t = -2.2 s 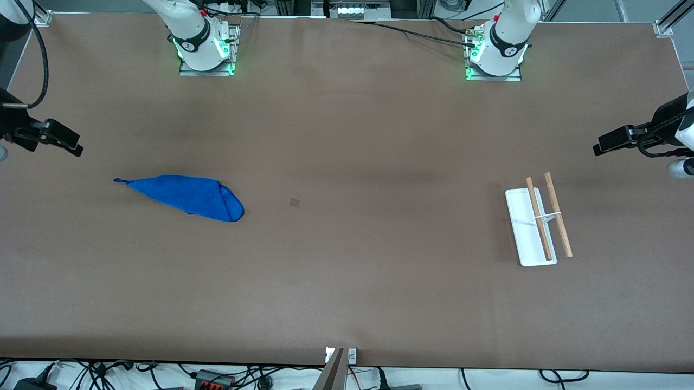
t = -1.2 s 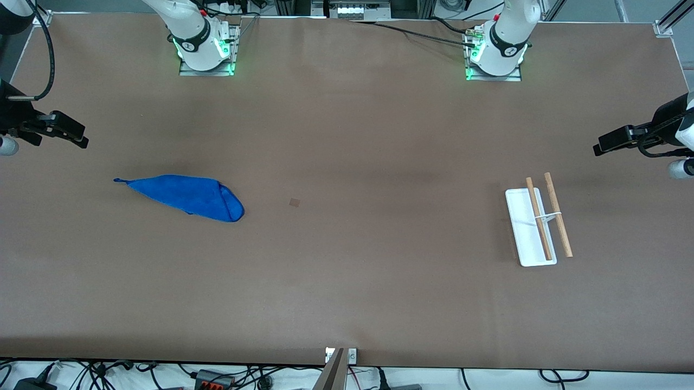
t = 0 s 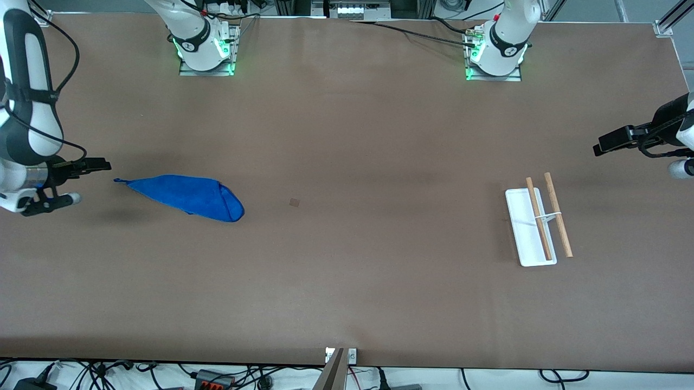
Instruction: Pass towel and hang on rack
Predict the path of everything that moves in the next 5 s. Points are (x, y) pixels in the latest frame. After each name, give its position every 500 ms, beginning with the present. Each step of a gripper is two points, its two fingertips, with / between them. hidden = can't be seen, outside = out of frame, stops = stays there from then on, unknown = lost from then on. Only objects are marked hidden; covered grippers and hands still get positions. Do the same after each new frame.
blue towel: (190, 196) (190, 196) (190, 196) (190, 196) (190, 196) (190, 196) (190, 196) (190, 197) (195, 203) (205, 215) (256, 230)
robot's right gripper: (78, 174)/(107, 166) (90, 188)/(108, 166) (98, 196)/(111, 169) (110, 192)/(118, 170) (116, 192)/(120, 173) (120, 192)/(123, 174) (121, 187)/(122, 180) (118, 190)/(118, 189) (121, 218)/(121, 218) (154, 224)/(154, 224) (239, 201)/(239, 200)

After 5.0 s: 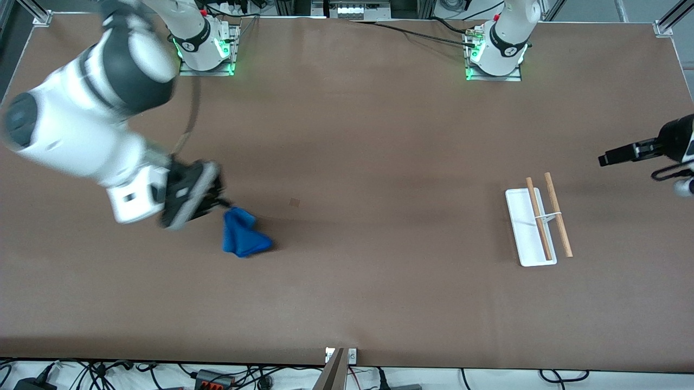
blue towel: (244, 234) (370, 196) (389, 183) (407, 176) (407, 176) (404, 176) (397, 179) (402, 178) (397, 179) stops
robot's left gripper: (601, 161)/(637, 155) (546, 179)/(575, 177) (514, 192)/(537, 206) (489, 192)/(499, 220) (457, 186)/(460, 218) (433, 176)/(432, 207) (417, 168)/(417, 198) (407, 169)/(406, 199) (409, 179)/(410, 209) (408, 184)/(409, 214) (396, 184)/(397, 214)
robot's right gripper: (226, 205)/(226, 205) (341, 169)/(342, 168) (404, 136)/(405, 135) stops

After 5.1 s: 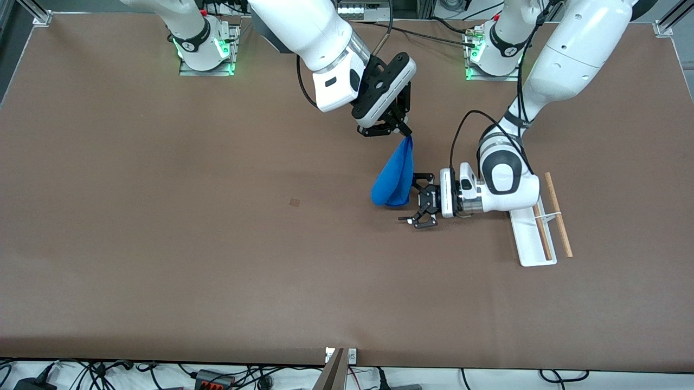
blue towel: (395, 178) (396, 178) (397, 179) (399, 181) (422, 209) (466, 210) (513, 207) (534, 206) stops
robot's left gripper: (397, 188)/(398, 218) (393, 194)/(394, 221) (388, 204)/(388, 209) (398, 209)/(398, 209) (442, 204)/(442, 205) (501, 197)/(501, 197) (554, 191)/(554, 192) (574, 199)/(574, 200) (587, 205)/(587, 205) (582, 204)/(582, 205) (582, 207)/(582, 207)
robot's right gripper: (406, 135)/(407, 134) (406, 135)/(407, 134) (406, 135)/(407, 134) (406, 135)/(407, 134) (384, 153)/(400, 135) (294, 173)/(329, 149) (188, 188)/(230, 180) (95, 195)/(136, 200) (26, 170)/(66, 179) (11, 171)/(55, 177) (13, 164)/(57, 169)

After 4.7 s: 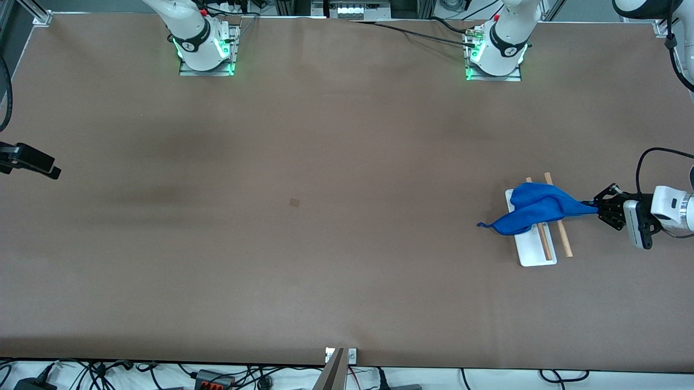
robot's left gripper: (581, 205)/(581, 206) (580, 207)/(581, 208) (578, 202)/(581, 214) (589, 195)/(595, 222) (602, 187)/(608, 214) (641, 158)/(653, 185) (628, 157)/(647, 184) (620, 150)/(653, 171) (599, 133)/(642, 128) (595, 126)/(638, 119) (577, 125)/(616, 122)
robot's right gripper: (12, 170)/(56, 175) (19, 160)/(63, 164) (33, 160)/(75, 163) (37, 153)/(78, 156) (32, 151)/(74, 153) (39, 152)/(82, 153) (36, 150)/(79, 151) (38, 147)/(80, 148) stops

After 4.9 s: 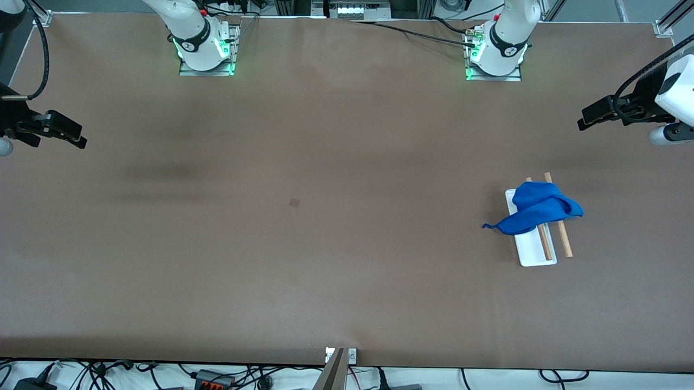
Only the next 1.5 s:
robot's left gripper: (580, 126)/(621, 122) (570, 120)/(610, 120) (550, 112)/(590, 117) (558, 114)/(600, 117)

